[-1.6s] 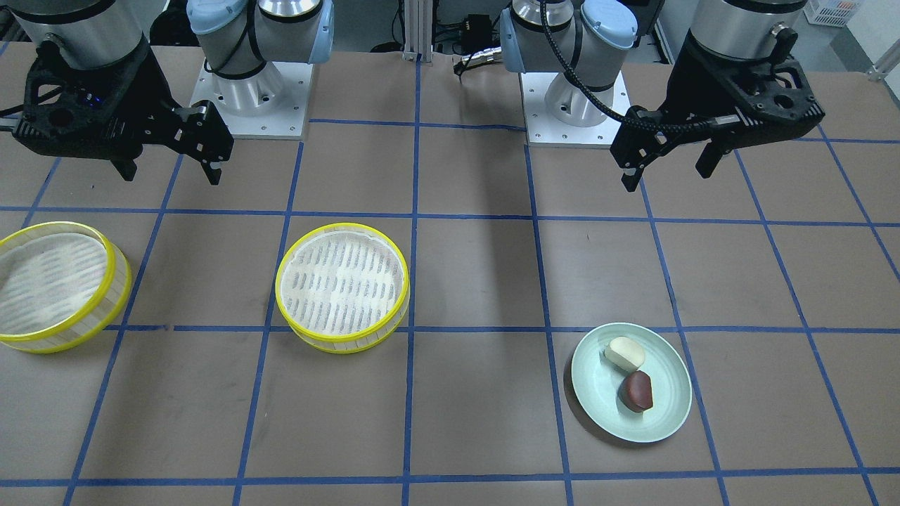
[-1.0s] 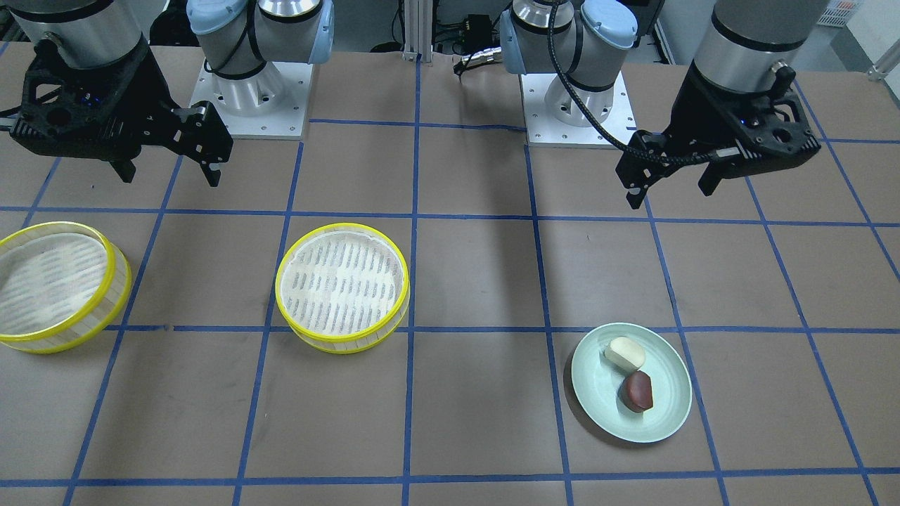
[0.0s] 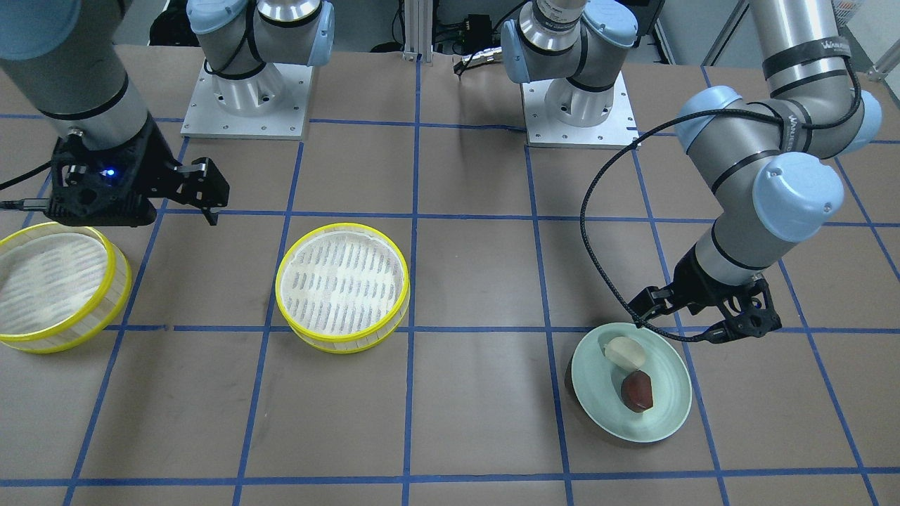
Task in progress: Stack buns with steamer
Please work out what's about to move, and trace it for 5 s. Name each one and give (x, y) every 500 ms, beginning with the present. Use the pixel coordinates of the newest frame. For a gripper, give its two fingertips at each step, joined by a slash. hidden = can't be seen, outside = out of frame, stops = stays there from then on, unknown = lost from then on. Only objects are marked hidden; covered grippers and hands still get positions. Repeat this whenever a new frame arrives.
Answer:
white bun: (624, 353) (624, 353) (624, 353) (624, 353) (618, 351) (584, 339) (551, 327) (480, 307) (395, 284) (384, 281) (385, 281)
yellow-rimmed steamer tray: (56, 285) (56, 285) (56, 285) (56, 285) (56, 285) (54, 284) (52, 283) (53, 273) (53, 261) (90, 245) (150, 243)
robot's left gripper: (688, 309)/(638, 321) (662, 324)/(618, 334) (657, 338)/(615, 348) (648, 343)/(607, 353) (635, 350)/(610, 357) (632, 353)/(628, 354) (580, 329)/(576, 330) (451, 285)/(447, 286) (382, 272)/(378, 273) (382, 272)/(359, 278) (394, 263)/(343, 276)
robot's right gripper: (214, 217)/(142, 218) (106, 239)/(34, 244) (27, 273)/outside outside outside outside outside outside outside (8, 249)/(2, 250) (80, 238)/(75, 239)

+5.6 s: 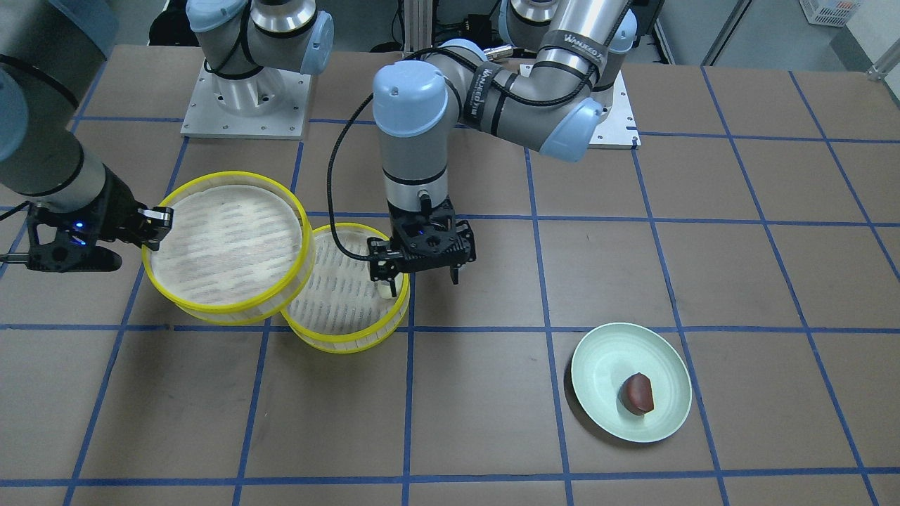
brown bun: (637, 392) (637, 392) (637, 392) (637, 392) (637, 392) (637, 392) (633, 389) (626, 382) (611, 373) (524, 328) (437, 283)
yellow-rimmed steamer tray: (228, 247) (267, 254) (307, 260) (336, 265) stops
robot's left gripper: (454, 284)/(398, 295) (579, 325)/(520, 334) (694, 345)/(636, 351) (685, 365)/(632, 367) (665, 380)/(615, 377) (656, 392)/(609, 388) (632, 393)/(614, 392) (635, 397)/(630, 397) (608, 365)/(603, 365) (501, 305)/(496, 306) (410, 266)/(406, 267)
robot's right gripper: (158, 244)/(153, 244) (239, 253)/(234, 253) (260, 262)/(255, 262) (272, 264)/(268, 265) (275, 269)/(270, 270) (272, 270)/(267, 271) (274, 271)/(270, 272) (285, 270)/(253, 273) (274, 243)/(207, 247) (242, 185)/(163, 185) (237, 176)/(157, 174)

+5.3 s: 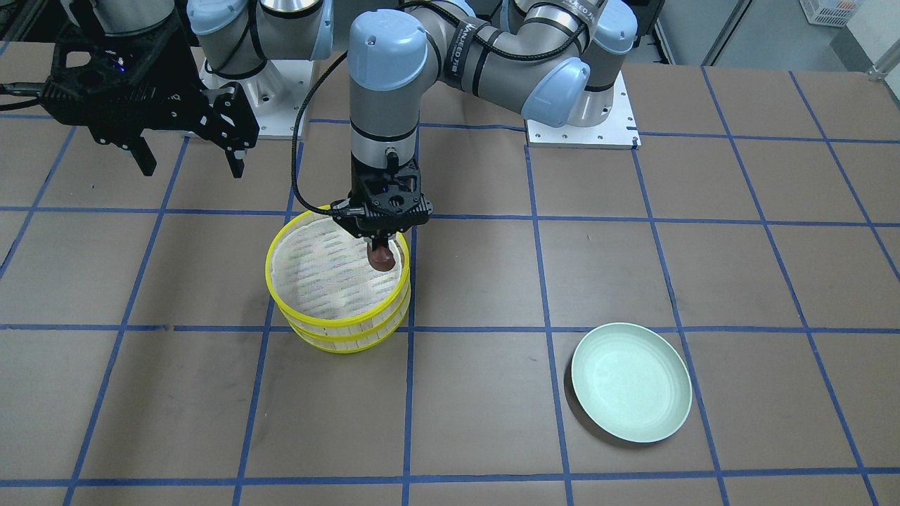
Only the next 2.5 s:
robot's left gripper: (381, 250)/(375, 251) (390, 238)/(343, 246) (408, 241)/(351, 246) (502, 273)/(438, 271) (642, 233)/(569, 234) (666, 187)/(594, 190)

